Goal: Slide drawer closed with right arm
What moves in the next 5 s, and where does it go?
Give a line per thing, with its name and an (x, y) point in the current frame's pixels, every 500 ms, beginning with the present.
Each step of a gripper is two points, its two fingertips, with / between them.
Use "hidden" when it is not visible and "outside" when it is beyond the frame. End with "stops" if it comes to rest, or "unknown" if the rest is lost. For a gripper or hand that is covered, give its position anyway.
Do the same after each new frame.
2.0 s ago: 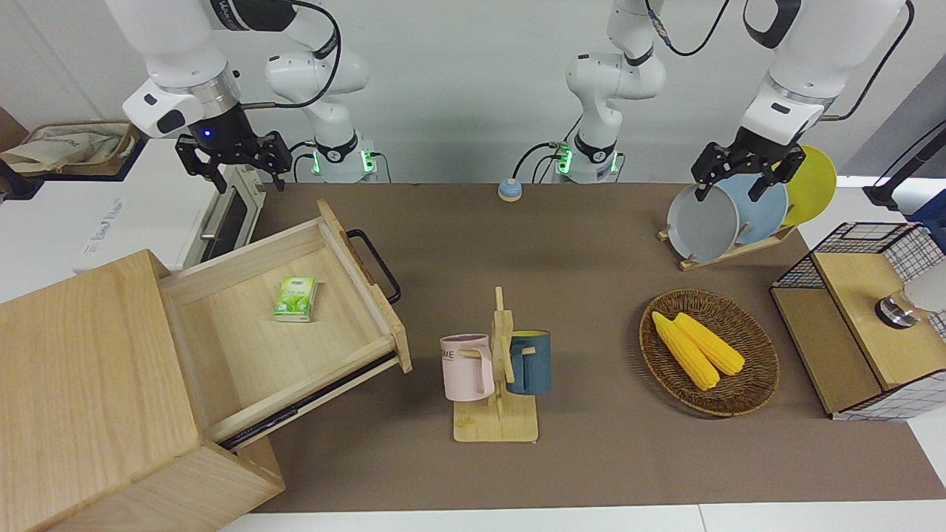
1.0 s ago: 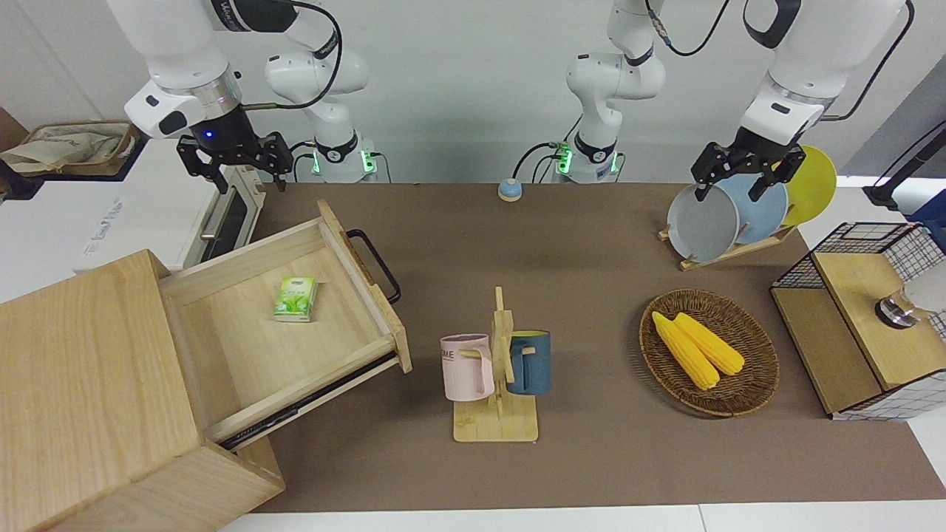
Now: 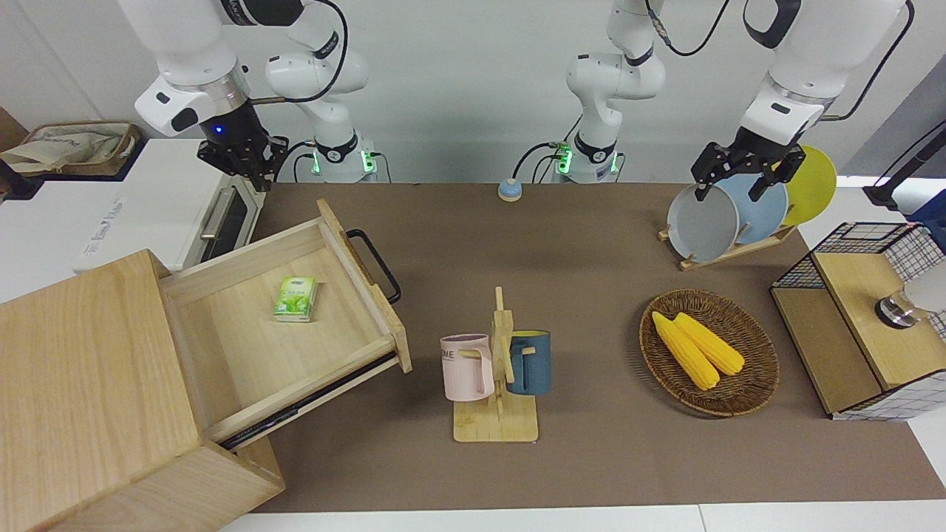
wooden drawer with black handle: (278, 325) (278, 325) (278, 325) (278, 325) (278, 325) (278, 325) (278, 325) (278, 325) (277, 325) (275, 326) (248, 339)
small green packet: (296, 299) (296, 299) (296, 299) (296, 299) (296, 299) (296, 299) (296, 299) (296, 299) (295, 299) (292, 300) (264, 312)
robot's right gripper: (259, 188)/(270, 187) (265, 184)/(266, 184) (307, 171)/(308, 171) (370, 169)/(371, 169) (423, 198)/(423, 198) (433, 233)/(434, 233) (442, 261)/(442, 262) (439, 286)/(440, 286) (425, 292)/(425, 293) (411, 298)/(411, 298) (382, 309)/(382, 310)

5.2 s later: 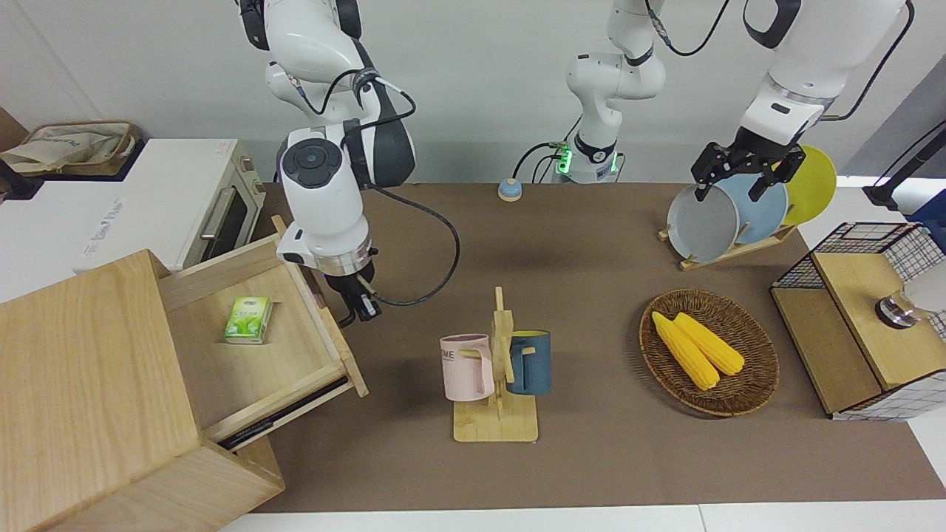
wooden drawer with black handle: (232, 346) (206, 357) (179, 369) (153, 381) (130, 392) (113, 399) (103, 403) stops
small green packet: (248, 319) (222, 331) (196, 342) (174, 352) hidden hidden hidden hidden hidden hidden hidden
robot's right gripper: (367, 315)/(368, 315) (333, 321)/(334, 322) (309, 324)/(309, 324) (285, 326)/(286, 326) (251, 330)/(251, 331) (249, 333)/(249, 333) (240, 334)/(241, 334) stops

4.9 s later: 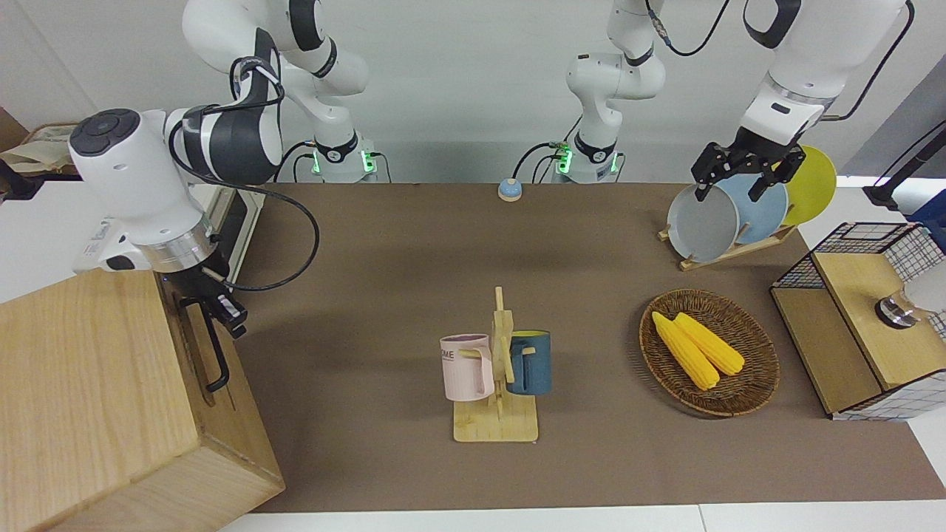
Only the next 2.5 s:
robot's right gripper: (239, 333)/(240, 334) (252, 328)/(252, 328) (306, 294)/(306, 294) (306, 247)/(307, 247) (263, 209)/(263, 209) (244, 203)/(245, 203)

